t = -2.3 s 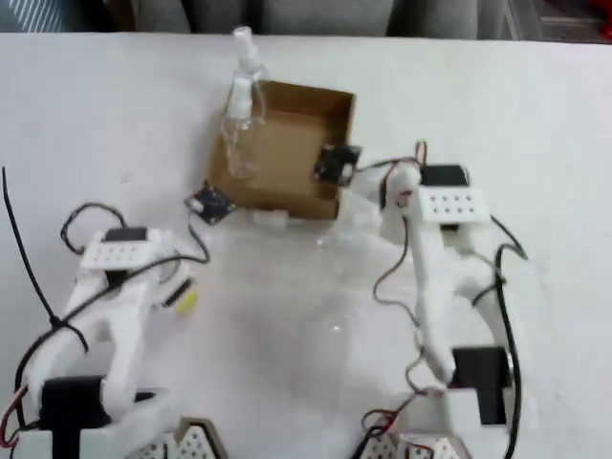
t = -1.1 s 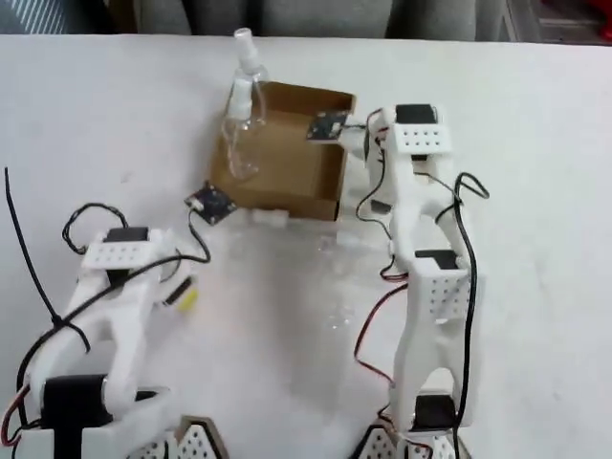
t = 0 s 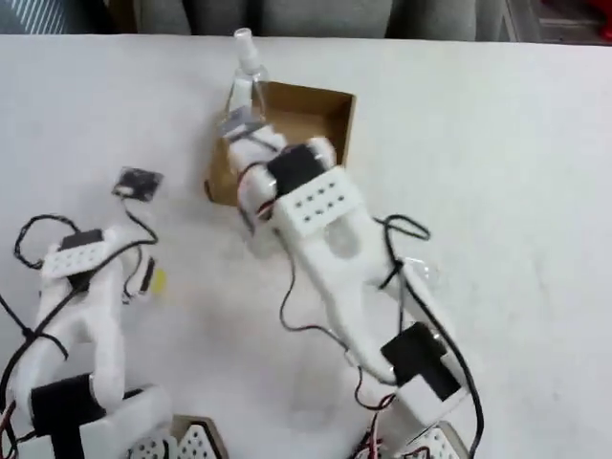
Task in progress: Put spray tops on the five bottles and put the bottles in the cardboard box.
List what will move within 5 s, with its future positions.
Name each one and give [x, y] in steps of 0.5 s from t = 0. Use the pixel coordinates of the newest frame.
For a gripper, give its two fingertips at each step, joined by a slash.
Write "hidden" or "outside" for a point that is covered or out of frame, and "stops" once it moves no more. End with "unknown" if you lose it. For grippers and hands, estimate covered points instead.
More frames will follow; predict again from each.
left gripper: [148, 285]/[160, 285] [121, 273]/[133, 270] [124, 254]/[145, 249] [178, 264]/[203, 268] [193, 243]/[223, 247] [205, 236]/[237, 240] [211, 239]/[237, 246] [217, 247]/[233, 251] [212, 250]/[224, 254] stops
right gripper: [275, 247]/[285, 239] [229, 278]/[239, 271] [272, 222]/[282, 215] [325, 252]/[337, 247] [331, 255]/[343, 249] [333, 258]/[344, 252] [333, 258]/[344, 252] [331, 260]/[345, 254] [332, 310]/[360, 297] [325, 334]/[369, 311] [308, 367]/[358, 333]

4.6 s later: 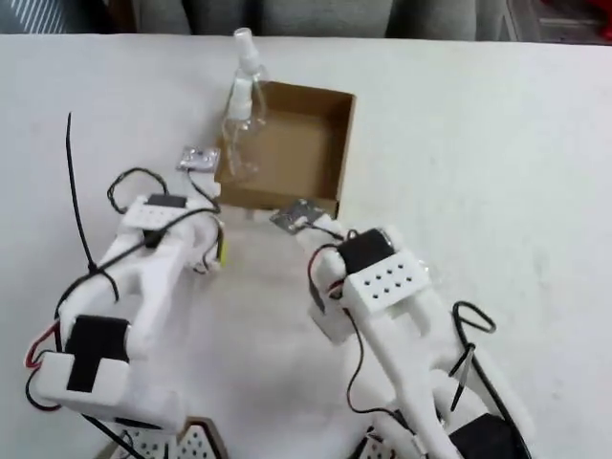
clear plastic bottle: [321, 361] [322, 363] [334, 363] [363, 330] hidden hidden hidden hidden hidden hidden hidden
right gripper: [323, 337]/[371, 312] [307, 367]/[355, 335] [310, 357]/[351, 338] [356, 316]/[400, 307] [435, 309]/[476, 311] [499, 302]/[540, 312] [510, 296]/[551, 307] [525, 307]/[565, 319] [528, 296]/[568, 307] [528, 287]/[568, 298] [521, 285]/[559, 298]

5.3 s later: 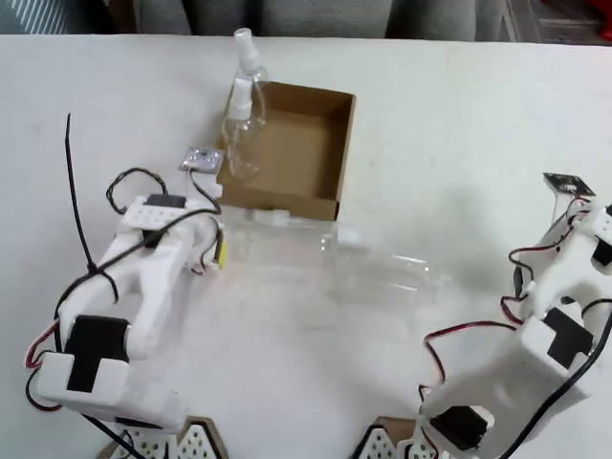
clear plastic bottle: hidden hidden hidden hidden hidden hidden hidden hidden [492, 192] [425, 203] [356, 221]
left gripper: [210, 251]/[221, 256] [210, 251]/[221, 256] [210, 251]/[221, 256] [210, 251]/[221, 256] [210, 251]/[221, 256] [210, 251]/[221, 256] [210, 251]/[221, 256] [210, 251]/[221, 256] [210, 251]/[221, 256] [207, 251]/[217, 255] [199, 223]/[214, 227]
right gripper: [515, 287]/[552, 301] [513, 291]/[550, 304] [510, 295]/[547, 307] [508, 298]/[545, 310] [519, 293]/[557, 304] [522, 267]/[563, 277] [516, 209]/[559, 220] [508, 168]/[550, 179] [478, 160]/[521, 170] [398, 176]/[443, 172] [321, 205]/[362, 182]

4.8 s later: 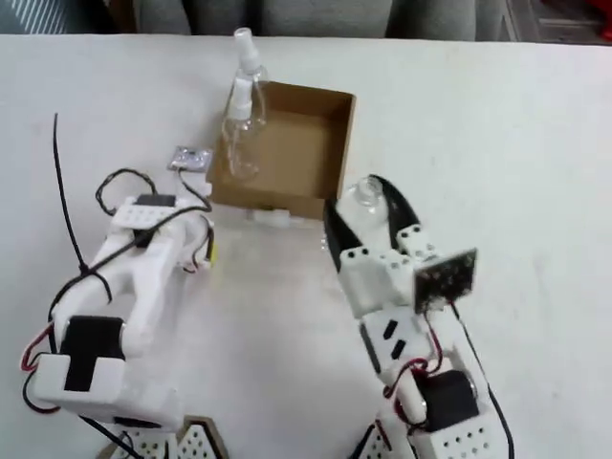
clear plastic bottle: [363, 214] [345, 232] [326, 249] [308, 267] stops
white spray top: hidden hidden hidden [198, 77] [238, 61] [271, 112] [286, 142] [297, 167] [298, 196] [300, 221] [299, 229]
left gripper: [201, 250]/[211, 253] [195, 184]/[218, 188] [189, 118]/[225, 123] [184, 53]/[231, 58] [221, 36]/[265, 39] [255, 92]/[296, 97] [273, 126]/[310, 132] [287, 155]/[319, 162] [288, 187]/[319, 194] [290, 212]/[321, 223] [290, 218]/[320, 230]
right gripper: [329, 198]/[371, 175] [309, 216]/[348, 193] [289, 234]/[324, 212] [269, 252]/[301, 230] stops

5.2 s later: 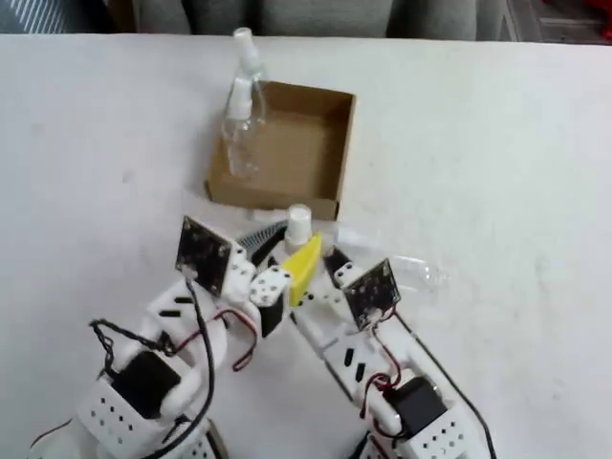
clear plastic bottle: [307, 270] [307, 270] [309, 269] [316, 266] [321, 263] [338, 248] [353, 207] [353, 156] [328, 120] [326, 113] [327, 111]
white spray top: [298, 232] [297, 251] [306, 246] [316, 233] [319, 228] [341, 216] [363, 172] [367, 114] [336, 77] [335, 72] [336, 71]
left gripper: [290, 221]/[319, 232] [286, 235]/[321, 248] [287, 239]/[321, 263] [277, 245]/[328, 298] [250, 253]/[302, 303] [205, 243]/[226, 261] [186, 238]/[192, 241] [189, 243]/[196, 245] stops
right gripper: [270, 256]/[302, 234] [270, 256]/[303, 235] [274, 254]/[308, 234] [283, 249]/[320, 231] [288, 243]/[327, 227] [307, 226]/[349, 214] [323, 178]/[373, 170] [323, 119]/[379, 112] [306, 84]/[350, 80] [309, 81]/[348, 78] [312, 79]/[348, 77]

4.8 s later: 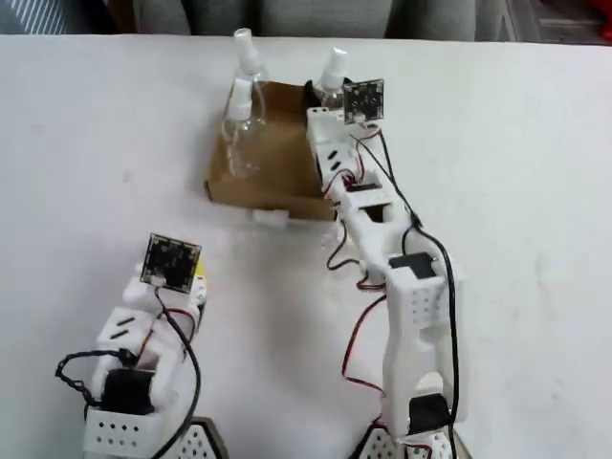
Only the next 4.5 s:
clear plastic bottle: [325, 111] [329, 111] [330, 110] [330, 108] [329, 107] [329, 107] [317, 119] [301, 135] [294, 139] [285, 146]
right gripper: [309, 79]/[346, 77] [316, 77]/[352, 76] [316, 77]/[353, 75] [315, 77]/[356, 75] [313, 79]/[359, 76] [311, 89]/[371, 83] [313, 91]/[381, 85] [317, 85]/[387, 82] [313, 93]/[383, 89] [295, 115]/[361, 110]

